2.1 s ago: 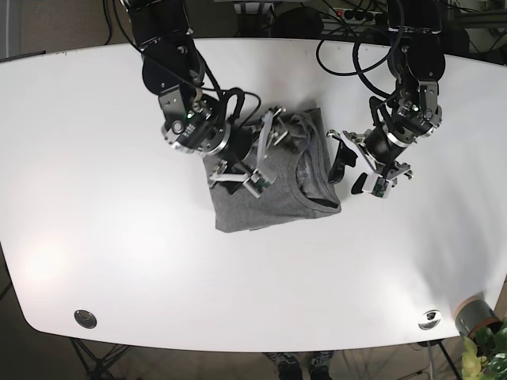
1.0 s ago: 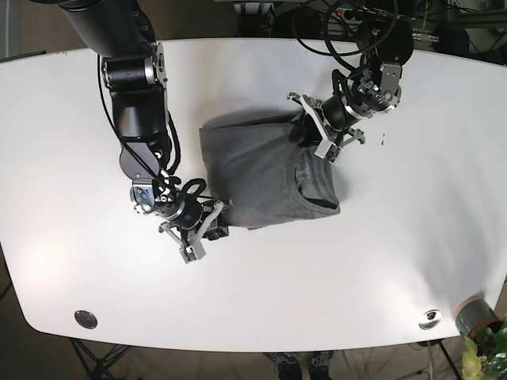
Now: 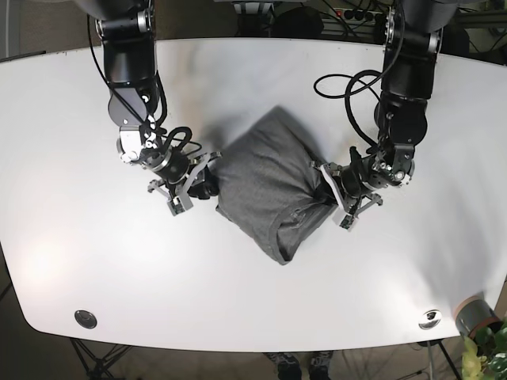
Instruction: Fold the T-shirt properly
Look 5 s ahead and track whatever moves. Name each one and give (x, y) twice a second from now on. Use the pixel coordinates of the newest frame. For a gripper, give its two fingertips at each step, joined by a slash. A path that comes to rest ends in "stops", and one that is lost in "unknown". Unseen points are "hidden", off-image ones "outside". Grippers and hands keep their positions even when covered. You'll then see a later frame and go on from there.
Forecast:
folded grey T-shirt: (276, 186) (293, 176) (295, 176) (297, 176) (299, 175) (352, 166) (436, 155) (491, 152) (496, 147) (491, 147) (486, 148)
robot's left gripper: (324, 205)/(319, 202) (330, 220)/(324, 216) (335, 236)/(321, 227) (330, 233)/(297, 226) (297, 196)/(265, 184) (339, 171)/(309, 163) (439, 152)/(411, 144) outside/(483, 138) (505, 146)/(481, 142) (482, 174)/(454, 169) (464, 185)/(433, 178)
robot's right gripper: (214, 189)/(207, 191) (254, 149)/(247, 152) (253, 155)/(246, 159) (240, 158)/(233, 162) (204, 172)/(197, 175) (197, 173)/(190, 175) (198, 173)/(191, 175) (198, 170)/(191, 173) (199, 172)/(192, 175) (192, 174)/(184, 177) (192, 173)/(184, 176)

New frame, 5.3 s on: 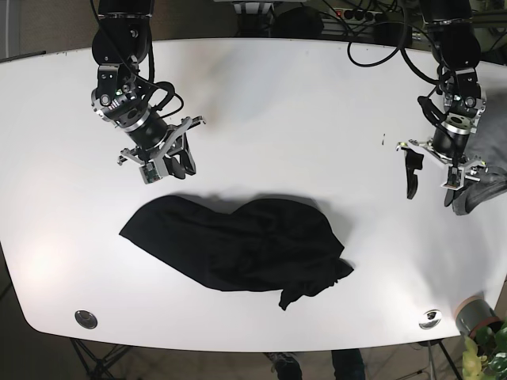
folded grey T-shirt: (483, 149) (483, 149) (483, 149) (483, 149) (483, 149) (490, 183) (490, 188) hidden hidden hidden hidden
black T-shirt with colourful print: (244, 245) (244, 245) (244, 245) (244, 245) (244, 245) (239, 236) (219, 192) (209, 181) (208, 175) stops
robot's left gripper: (444, 193)/(411, 186) (436, 188)/(403, 182) (428, 175)/(396, 173) (417, 159)/(385, 156) (415, 153)/(384, 150) (415, 153)/(384, 151) (415, 156)/(385, 155) (416, 161)/(385, 160) (417, 161)/(386, 160) (433, 159)/(402, 159) (439, 158)/(409, 159)
robot's right gripper: (192, 172)/(184, 176) (191, 172)/(183, 175) (229, 186)/(215, 194) (267, 202)/(249, 218) (282, 208)/(260, 226) (261, 202)/(259, 204) (230, 158)/(228, 159) (219, 139)/(216, 140) (227, 164)/(207, 178) (270, 189)/(250, 207) (322, 185)/(307, 205)

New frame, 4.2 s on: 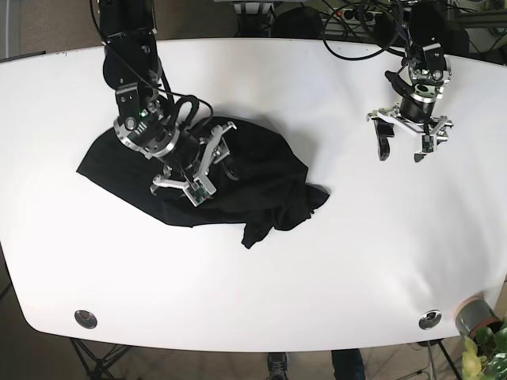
black T-shirt with colourful print: (208, 174) (208, 174) (208, 174) (207, 174) (204, 174) (202, 174) (203, 177) (213, 191) (230, 219) (247, 247) (259, 269)
robot's left gripper: (417, 160)/(386, 159) (441, 158)/(411, 159) (438, 157)/(408, 158) (438, 154)/(407, 155) (436, 153)/(406, 154) (437, 153)/(407, 154) (437, 153)/(407, 154) (438, 154)/(408, 156) (439, 161)/(408, 162) (404, 178)/(370, 173) (360, 183)/(325, 172)
robot's right gripper: (236, 182)/(214, 197) (293, 190)/(275, 209) (326, 194)/(311, 213) (327, 187)/(313, 205) (320, 188)/(305, 205) (311, 196)/(306, 202) (318, 198)/(317, 200) (309, 304)/(307, 306) outside outside outside

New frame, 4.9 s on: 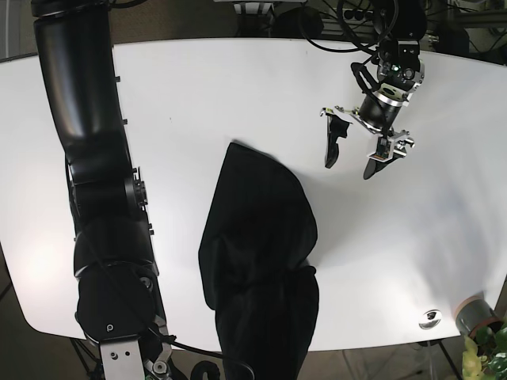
black T-shirt with colourful print: (260, 269) (255, 269) (251, 268) (247, 268) (246, 269) (257, 281) (275, 299) (293, 317) (287, 293) (275, 258) (267, 228)
robot's left gripper: (366, 178)/(332, 167) (306, 179)/(274, 163) (249, 175)/(224, 150) (246, 167)/(224, 143) (241, 162)/(240, 160) (296, 178)/(294, 177) (392, 248)/(390, 247) (481, 335)/(479, 335) outside outside (493, 214)/(491, 214)
robot's right gripper: outside outside outside outside outside outside outside outside outside (54, 357)/(51, 358) (68, 240)/(66, 240)

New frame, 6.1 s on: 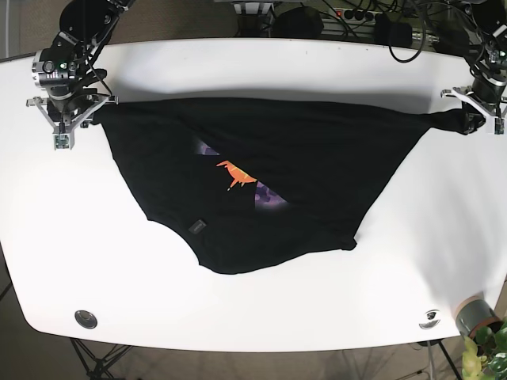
black T-shirt with colourful print: (261, 173) (264, 168) (265, 166) (265, 166) (265, 166) (266, 166) (267, 166) (268, 166) (269, 166) (271, 166) (266, 200)
robot's left gripper: (469, 132)/(467, 132) (477, 126)/(475, 126) (478, 131)/(476, 131) (478, 132)/(476, 132) (477, 132)/(476, 132) (477, 132)/(476, 132) (478, 131)/(476, 131) (478, 128)/(477, 128) (478, 128)/(477, 128) (480, 133)/(478, 133) (486, 180)/(484, 180)
robot's right gripper: (85, 124)/(73, 123) (114, 144)/(88, 143) (170, 213)/(144, 220) (208, 252)/(186, 260) (211, 250)/(190, 255) (230, 240)/(208, 244) (235, 242)/(213, 246) (213, 244)/(191, 248) (244, 238)/(222, 243) (239, 238)/(236, 238) (203, 278)/(201, 279)

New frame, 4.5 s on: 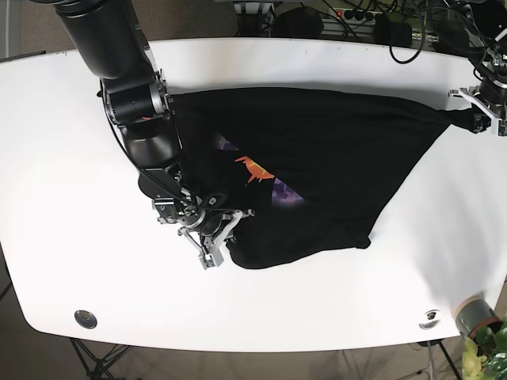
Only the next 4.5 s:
black T-shirt with colourful print: (271, 166) (266, 200) (270, 283) (269, 344) (250, 285) (249, 213) (241, 178) (234, 155) (244, 149) (254, 149)
robot's left gripper: (480, 133)/(478, 133) (486, 180)/(484, 180) (483, 272)/(482, 272) outside (477, 281)/(475, 281) (465, 219)/(463, 219) (458, 174)/(456, 173) (462, 153)/(460, 153) (464, 156)/(463, 155) (475, 155)/(473, 155)
robot's right gripper: (239, 238)/(236, 238) (203, 278)/(201, 279) (145, 374)/(142, 375) outside (110, 342)/(107, 343) (120, 224)/(117, 224) (130, 160)/(127, 160) (133, 126)/(131, 126) (141, 133)/(130, 134) (150, 170)/(118, 173)

